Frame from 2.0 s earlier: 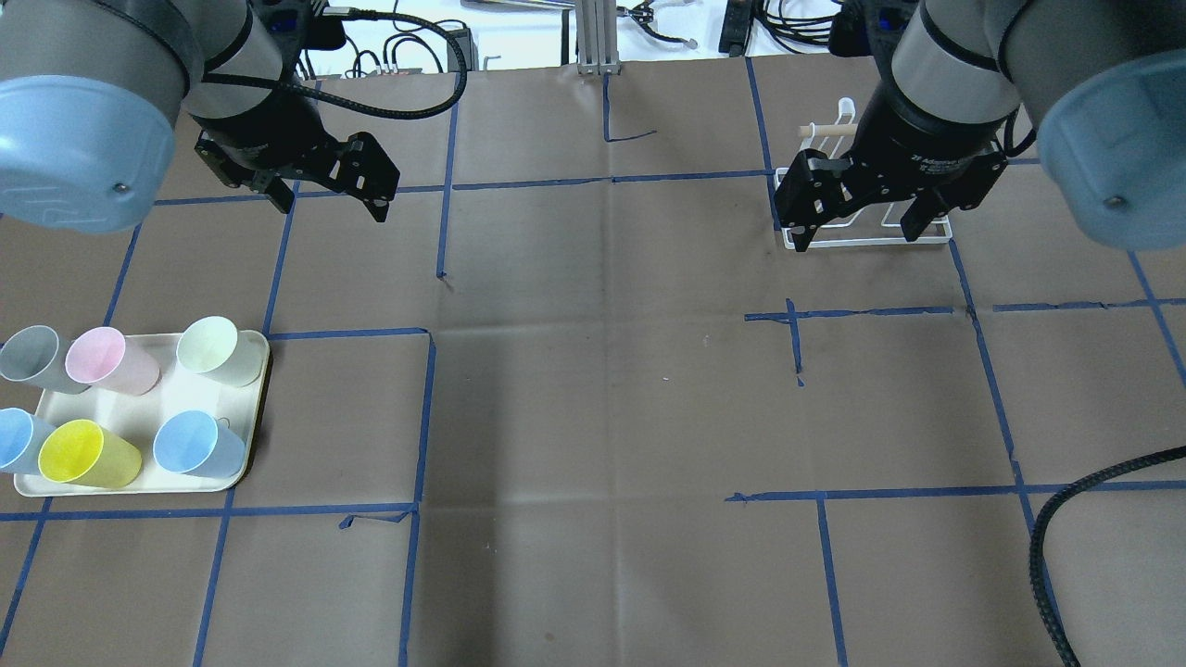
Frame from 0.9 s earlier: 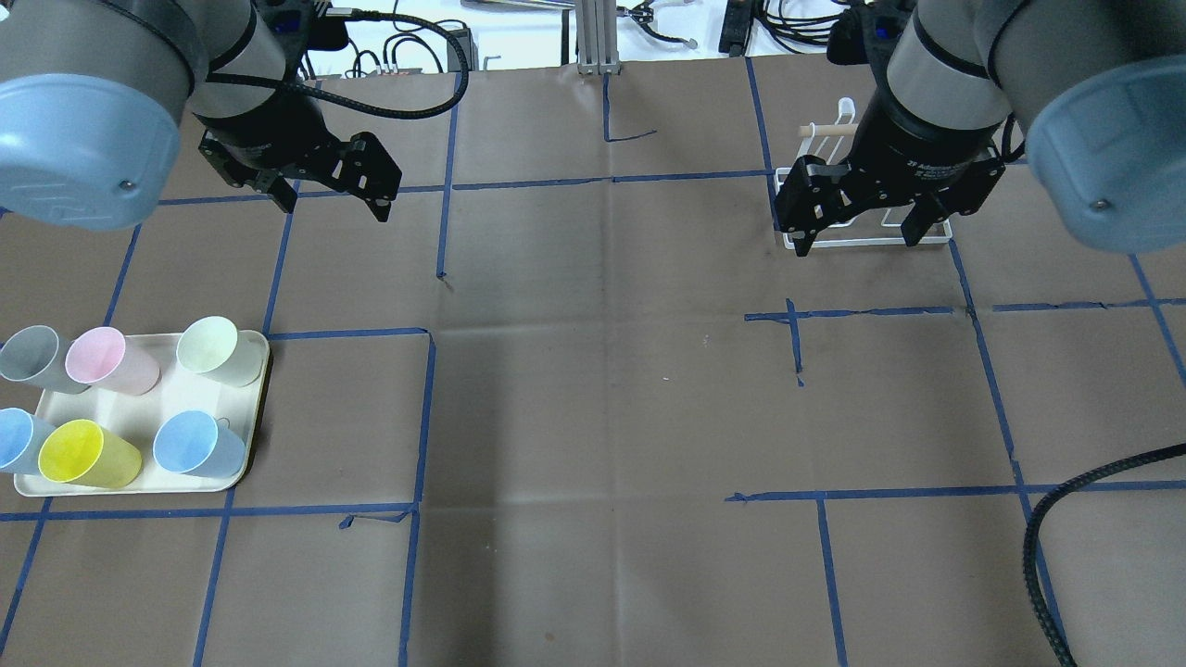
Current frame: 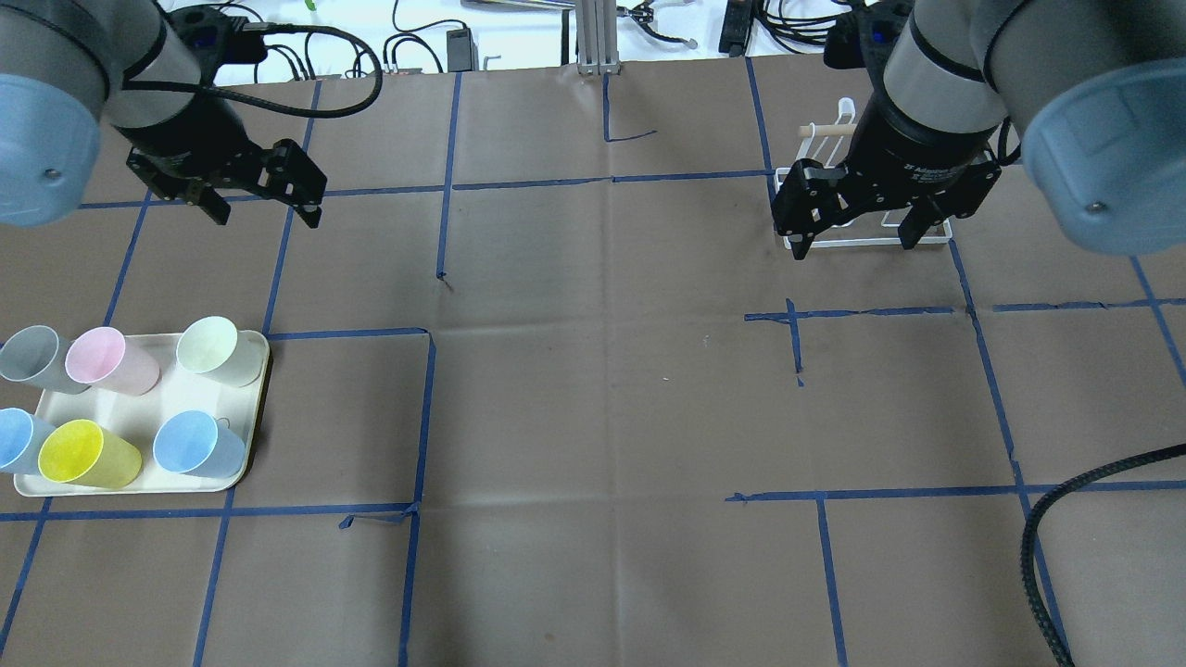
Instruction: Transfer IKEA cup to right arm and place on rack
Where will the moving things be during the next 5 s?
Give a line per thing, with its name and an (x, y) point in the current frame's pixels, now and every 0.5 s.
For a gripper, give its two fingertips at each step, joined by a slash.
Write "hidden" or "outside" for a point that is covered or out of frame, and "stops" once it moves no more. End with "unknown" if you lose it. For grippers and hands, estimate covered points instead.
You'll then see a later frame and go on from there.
white cup: (219, 352) (219, 352) (219, 352) (219, 352) (219, 352) (219, 352) (215, 355) (198, 351) (140, 302) (133, 234) (242, 171)
robot's left gripper: (233, 219)/(317, 221) (127, 261)/(209, 257) (132, 284)/(209, 278) (182, 320)/(252, 315) (204, 347)/(270, 341) (201, 349)/(256, 346) (223, 353)/(236, 352) (217, 343)/(219, 343) (156, 289)/(158, 289) (149, 218)/(151, 218) (246, 156)/(247, 156)
robot's right gripper: (799, 252)/(897, 243) (798, 252)/(897, 243) (798, 253)/(896, 245) (798, 255)/(896, 246) (798, 256)/(896, 247) (798, 255)/(896, 247) (798, 256)/(896, 247) (798, 256)/(896, 248) (794, 219)/(891, 212) (747, 105)/(838, 129) (676, 99)/(732, 166)

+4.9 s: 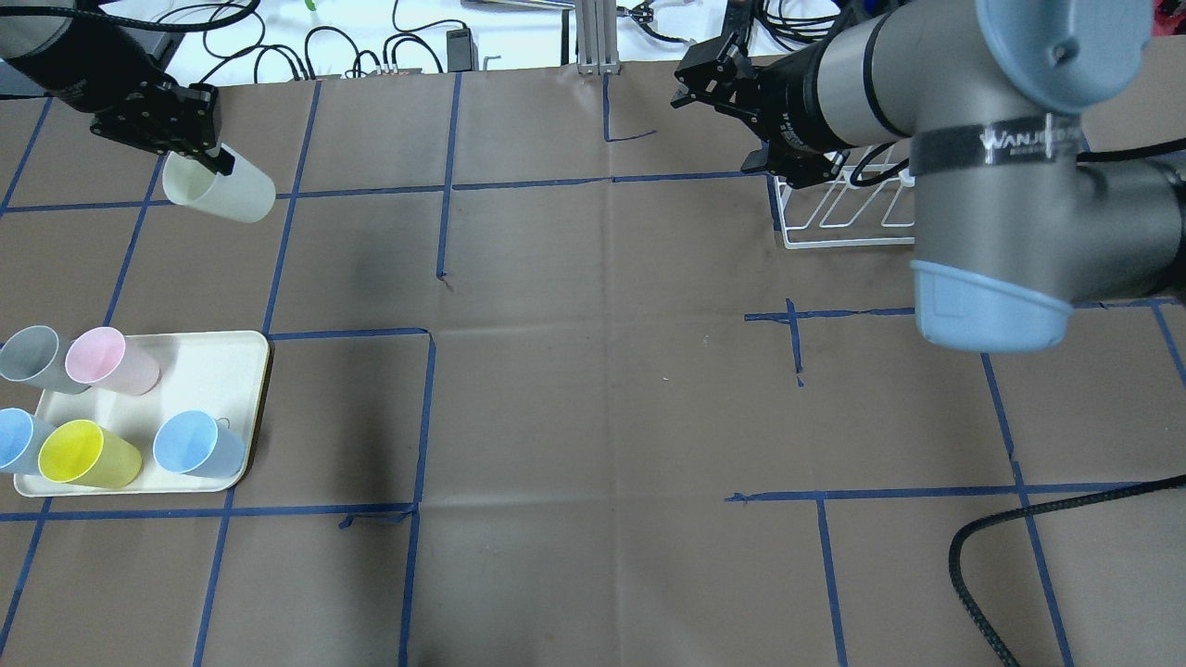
white cup: (219, 183) (347, 114) (474, 89) (528, 119) (560, 144) (584, 151) (590, 159) stops
robot's left gripper: (228, 168)/(229, 168) (352, 104)/(353, 104) (473, 96)/(475, 97) (526, 137)/(527, 138) (555, 162)/(556, 163) (582, 173)/(583, 174) (589, 185)/(590, 185) stops
robot's right gripper: (681, 101)/(743, 162) (680, 94)/(712, 174) (670, 114)/(677, 198) (634, 143)/(642, 220) (626, 142)/(635, 219) (629, 130)/(637, 207) (638, 113)/(643, 190) (640, 108)/(643, 186) (622, 118)/(628, 195) (603, 117)/(611, 193) (600, 116)/(608, 191)

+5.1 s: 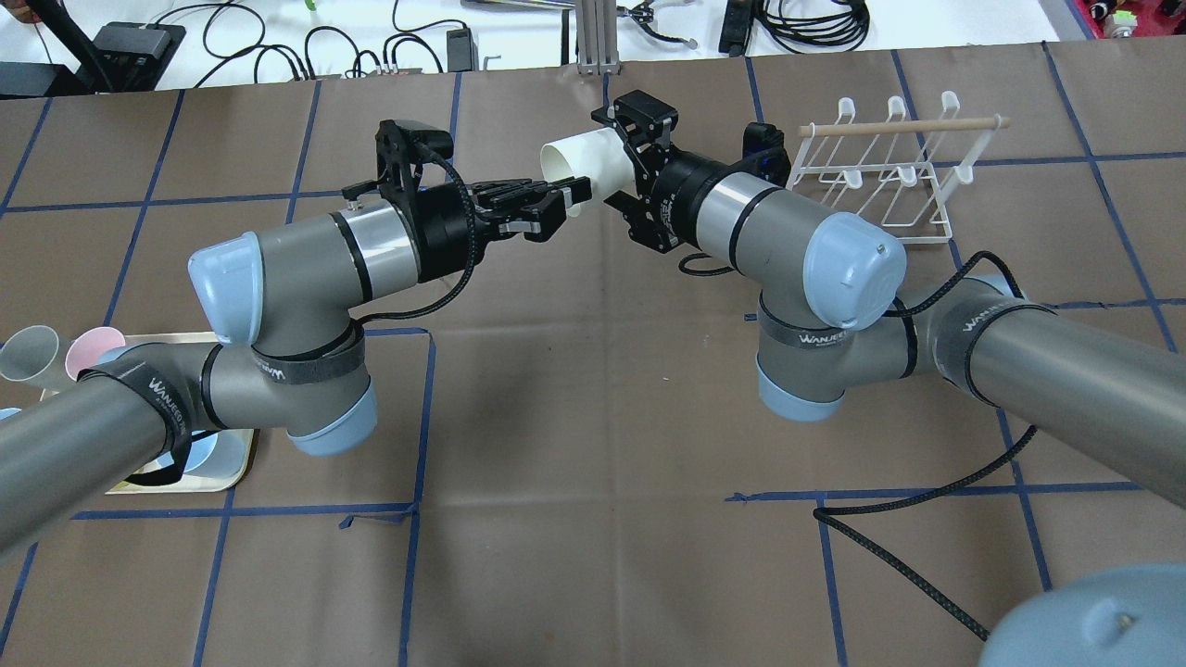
white cup: (591, 167) (591, 167) (589, 167) (586, 168) (582, 171) (578, 174) (574, 177) (612, 150) (691, 97) (762, 65) (827, 45)
robot's left gripper: (589, 185)/(590, 185) (589, 185)/(590, 185) (589, 184)/(590, 185) (588, 181)/(589, 182) (579, 176)/(595, 181) (556, 169)/(591, 179) (479, 171)/(520, 178) (409, 175)/(458, 172) (359, 177)/(415, 153) (334, 182)/(406, 154) (272, 211)/(362, 187)
robot's right gripper: (600, 116)/(608, 192) (600, 119)/(609, 194) (597, 123)/(605, 187) (595, 126)/(602, 180) (586, 131)/(594, 185) (584, 133)/(592, 187) (576, 138)/(584, 192) (619, 102)/(625, 157) (705, 39)/(716, 90) (779, 21)/(813, 48) (837, 13)/(887, 16)

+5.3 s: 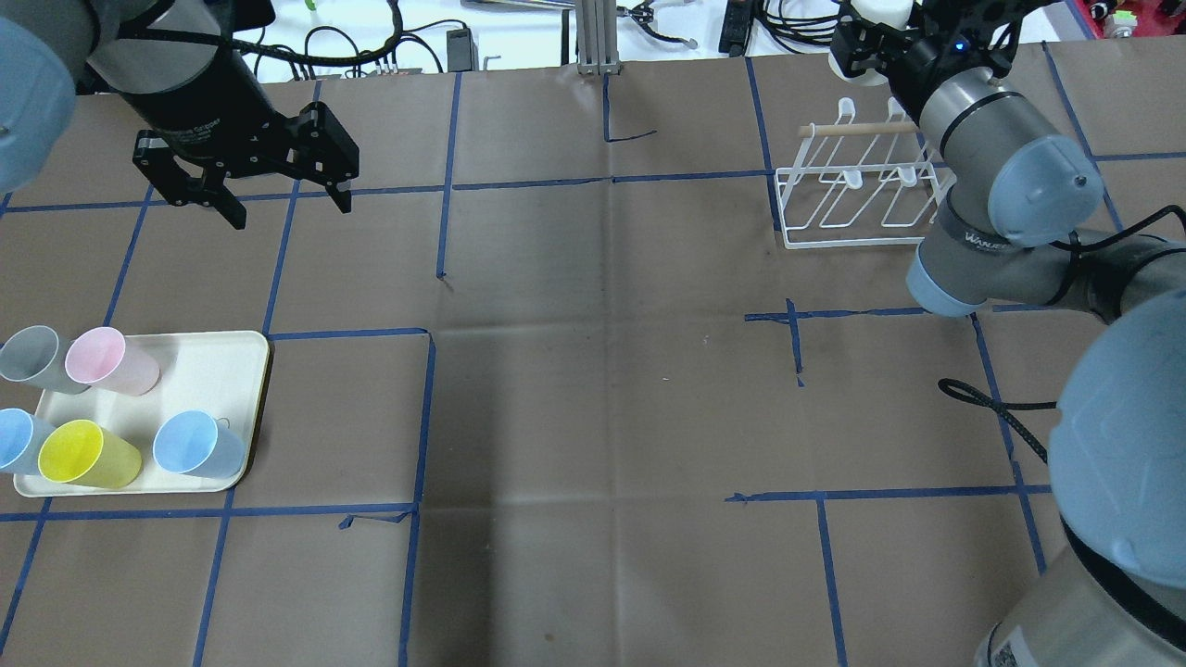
white cup: (871, 31) (868, 38) (865, 44) (858, 60) (852, 75) (847, 86) (843, 92) (838, 117) (836, 130) stops
light blue cup: (198, 445) (198, 445) (198, 445) (198, 445) (198, 445) (198, 445) (198, 445) (198, 445) (192, 446) (167, 436) (108, 372)
robot's left gripper: (250, 222)/(345, 206) (229, 238)/(323, 231) (135, 317)/(223, 310) (108, 398)/(190, 391) (139, 421)/(217, 415) (163, 440)/(238, 436) (180, 449)/(251, 447) (189, 448)/(246, 449) (214, 450)/(216, 450) (194, 441)/(195, 441) (128, 366)/(130, 366)
robot's right gripper: (845, 8)/(898, 1) (843, 18)/(893, 12) (840, 25)/(889, 18) (834, 38)/(882, 32) (829, 56)/(875, 51) (824, 66)/(870, 62) (821, 72)/(867, 68) (815, 73)/(879, 67) (814, 44)/(880, 36) outside outside

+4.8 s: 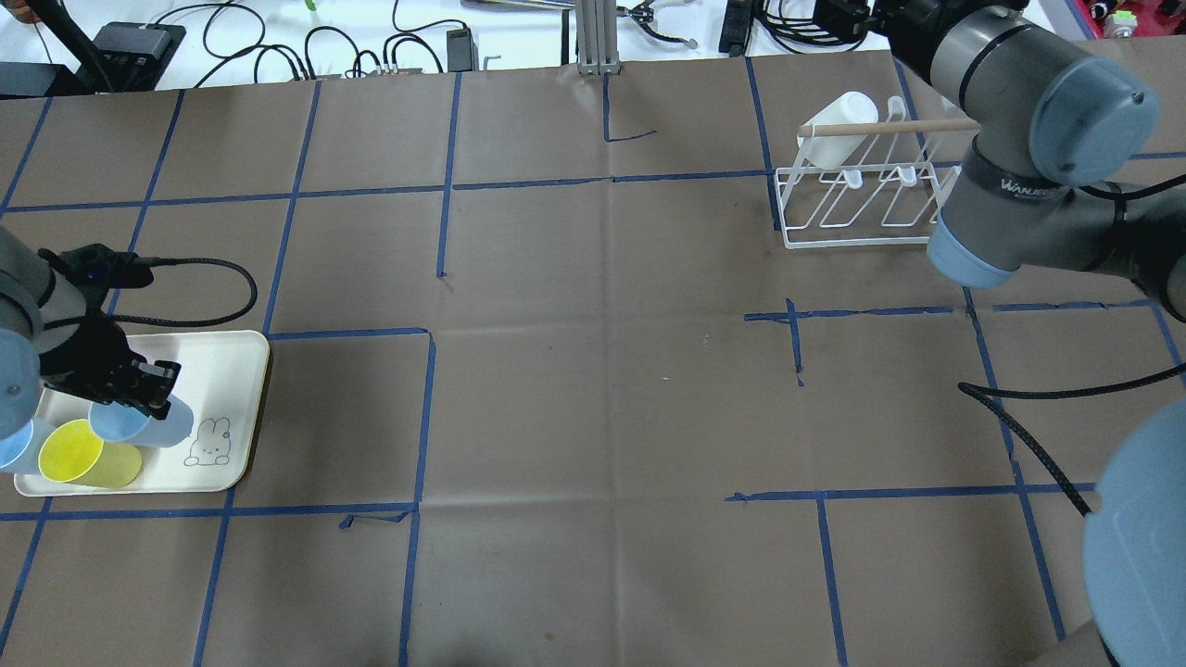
light blue cup: (141, 417) (99, 321) (127, 228) (238, 141) (336, 89) (410, 85) (463, 110) (497, 143) (541, 162) (556, 171) (562, 174)
robot's left gripper: (163, 412)/(165, 412) (96, 312)/(98, 312) (132, 221)/(134, 221) (239, 130)/(240, 130) (341, 82)/(342, 82) (409, 97)/(410, 98) (460, 127)/(461, 127) (493, 172)/(494, 172) (546, 187)/(547, 188) (562, 197)/(563, 197) (565, 199)/(566, 200)
robot's right gripper: outside outside outside outside/(793, 17) outside/(743, 59) outside/(694, 82) (696, 18)/(681, 103) (683, 42)/(672, 123) (673, 48)/(667, 127) (643, 78)/(644, 157) (638, 103)/(643, 181)

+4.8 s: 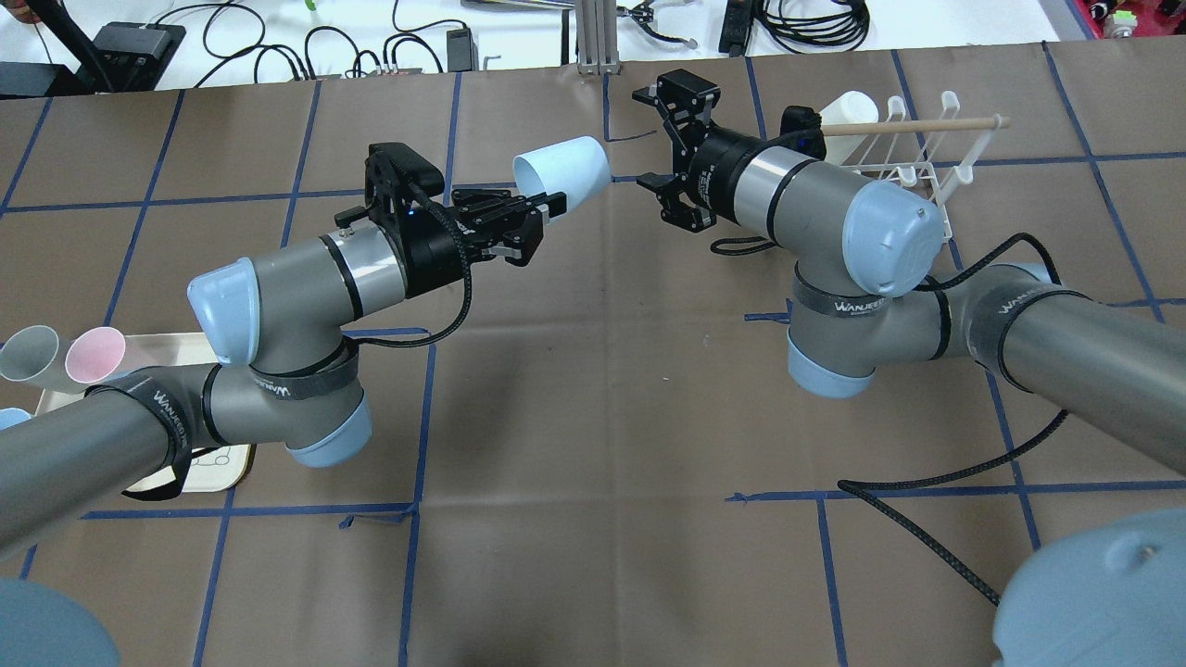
robot's left gripper: (564, 198)/(566, 199) (566, 199)/(567, 200) (567, 200)/(568, 201) (568, 200)/(569, 200) (567, 199)/(568, 200) (567, 198)/(568, 199) (567, 197)/(568, 198) (567, 196)/(568, 197) (567, 196)/(568, 197) (564, 192)/(567, 194) (544, 186)/(579, 204)
robot's right gripper: (640, 97)/(642, 174) (631, 104)/(638, 181) (615, 112)/(624, 189) (608, 120)/(619, 195) (595, 123)/(607, 198) (585, 130)/(598, 204) (571, 129)/(586, 203) (567, 131)/(582, 204) (565, 137)/(578, 197) stops

